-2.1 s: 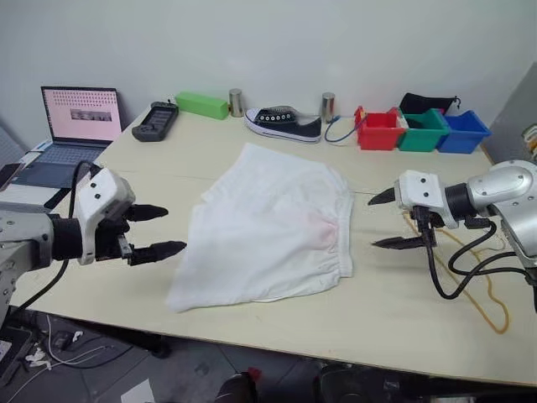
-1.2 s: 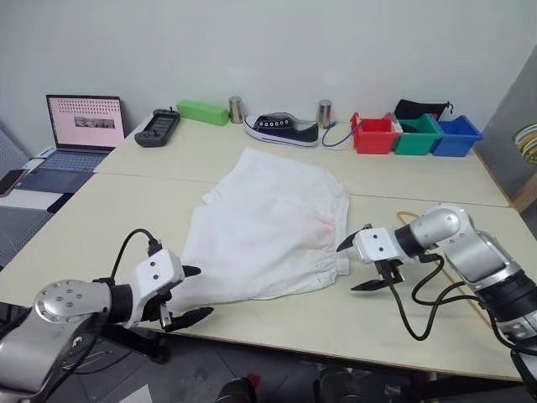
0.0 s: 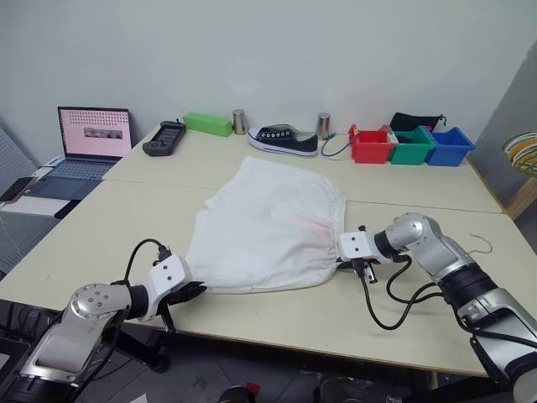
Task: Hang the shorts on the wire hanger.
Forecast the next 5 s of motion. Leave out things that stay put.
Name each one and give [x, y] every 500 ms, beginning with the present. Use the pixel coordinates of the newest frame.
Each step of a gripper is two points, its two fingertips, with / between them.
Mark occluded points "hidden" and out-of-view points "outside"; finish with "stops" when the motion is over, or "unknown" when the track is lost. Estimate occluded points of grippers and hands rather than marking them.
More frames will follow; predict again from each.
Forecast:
white shorts: [267, 230] [283, 255] [287, 265] [278, 267] [271, 269] [270, 267] [269, 266] [262, 267] stops
yellow wire hanger: [451, 265] [457, 268] [457, 267] [447, 258] [438, 251] [435, 247] [427, 226] [358, 161] [314, 149] [313, 149] [309, 152]
left gripper: [204, 284]/[207, 288] [202, 299]/[202, 306] [216, 284]/[217, 301] [262, 242]/[266, 274] [299, 208]/[306, 252] [301, 208]/[307, 251] [290, 193]/[298, 233] [258, 152]/[272, 180] [271, 174]/[279, 196] [274, 188]/[275, 195] [265, 182]/[267, 188]
right gripper: [336, 261]/[337, 267] [355, 308]/[357, 317] [383, 309]/[381, 325] [437, 281]/[422, 296] [479, 261]/[457, 275] [472, 274]/[465, 280] [460, 251]/[458, 255] [404, 171]/[405, 175] [360, 144]/[361, 148] [357, 140]/[359, 146] [359, 149]/[360, 166]

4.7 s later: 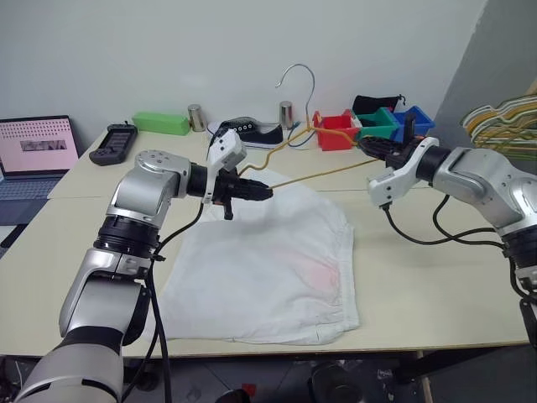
white shorts: [258, 268] [258, 267] [258, 267] [258, 267] [258, 267] [262, 266] [269, 264] [285, 263] [292, 262] [282, 257] [273, 253]
yellow wire hanger: [312, 149] [307, 154] [315, 172] [322, 186] [323, 186] [368, 227] [443, 294] [452, 309] [447, 305] [411, 289] [391, 280]
left gripper: [272, 188]/[274, 195] [261, 177]/[263, 183] [273, 176]/[272, 182] [282, 175]/[279, 181] [283, 168]/[281, 187] [279, 192]/[283, 223] [272, 238]/[287, 278] [267, 233]/[283, 273] [267, 230]/[282, 271] stops
right gripper: [357, 141]/[358, 146] [361, 154]/[361, 179] [362, 161]/[362, 186] [363, 171]/[363, 191] [365, 187]/[364, 196] [401, 257]/[400, 263] [460, 364]/[461, 370] [440, 384]/[441, 389] [435, 385]/[436, 390] [402, 359]/[402, 363] [389, 346]/[389, 350]

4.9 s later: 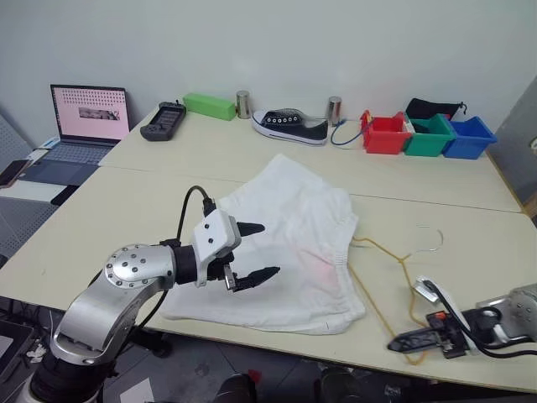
white shorts: [274, 254] [272, 253] [271, 252] [269, 252] [271, 246] [261, 246] [240, 254] [229, 256] [225, 257] stops
yellow wire hanger: [390, 280] [394, 283] [399, 287] [401, 290] [387, 246] [353, 214] [302, 201] [277, 195] [262, 193] stops
left gripper: [265, 228]/[280, 269] [264, 228]/[279, 269] [262, 229]/[277, 269] [261, 230]/[275, 270] [260, 227]/[273, 268] [249, 186]/[261, 229] [241, 144]/[247, 187] [250, 180]/[249, 208] [243, 197]/[245, 202] [238, 184]/[238, 203] [232, 169]/[231, 205]
right gripper: [388, 344]/[388, 348] [394, 351]/[394, 355] [400, 357]/[400, 361] [406, 361]/[406, 365] [382, 306]/[382, 310] [361, 256]/[360, 260] [341, 226]/[340, 231] [326, 217]/[325, 222] [321, 213]/[320, 218] stops

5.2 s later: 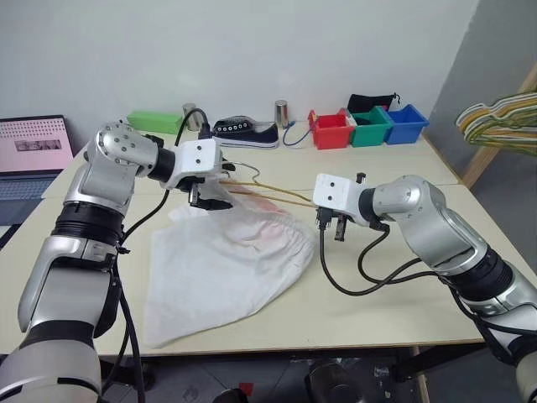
white shorts: [219, 256] [219, 257] [219, 257] [219, 257] [218, 258] [221, 257] [223, 256] [236, 256] [244, 256] [257, 246] [269, 239]
yellow wire hanger: [256, 188] [253, 189] [250, 187] [253, 184] [254, 187] [254, 184] [254, 184] [246, 191] [242, 202] [251, 208] [264, 207]
left gripper: [235, 168]/[232, 206] [232, 184]/[231, 203] [229, 196]/[231, 201] [231, 196]/[233, 200] [228, 200]/[230, 204] [226, 198]/[228, 202] [226, 200]/[228, 204] [219, 210]/[221, 215] [212, 219]/[214, 223] [221, 219]/[222, 223] [235, 216]/[237, 221]
right gripper: [317, 207]/[316, 212] [317, 206]/[316, 211] [316, 204]/[315, 209] [312, 190]/[310, 208] [359, 177]/[347, 213] [295, 236]/[287, 249] [298, 239]/[296, 243] [315, 228]/[314, 231] [326, 218]/[325, 221] [310, 200]/[309, 203] [308, 198]/[307, 202]

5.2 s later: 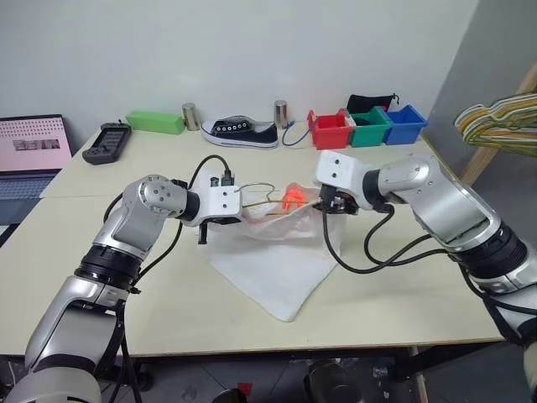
white shorts: [272, 238] [274, 239] [274, 239] [274, 240] [271, 237] [303, 225] [399, 212] [468, 209] [484, 220] [492, 226] [487, 231]
yellow wire hanger: [270, 207] [277, 207] [277, 207] [281, 208] [295, 200] [359, 195] [474, 189] [533, 164] hidden hidden hidden
left gripper: [240, 216]/[242, 221] [245, 212]/[247, 217] [243, 212]/[245, 217] [246, 202]/[247, 215] [242, 170]/[245, 201] [264, 144]/[278, 184] [344, 129]/[364, 169] [388, 107]/[410, 149] [400, 98]/[425, 141] [403, 95]/[428, 137] [371, 99]/[396, 138]
right gripper: [314, 204]/[313, 207] [326, 207]/[328, 238] [325, 212]/[326, 221] [328, 218]/[328, 223] [330, 231]/[329, 235] [358, 244]/[357, 248] [427, 234]/[426, 238] [474, 209]/[473, 213] [504, 206]/[502, 211] [516, 201]/[512, 209] [503, 170]/[485, 193]

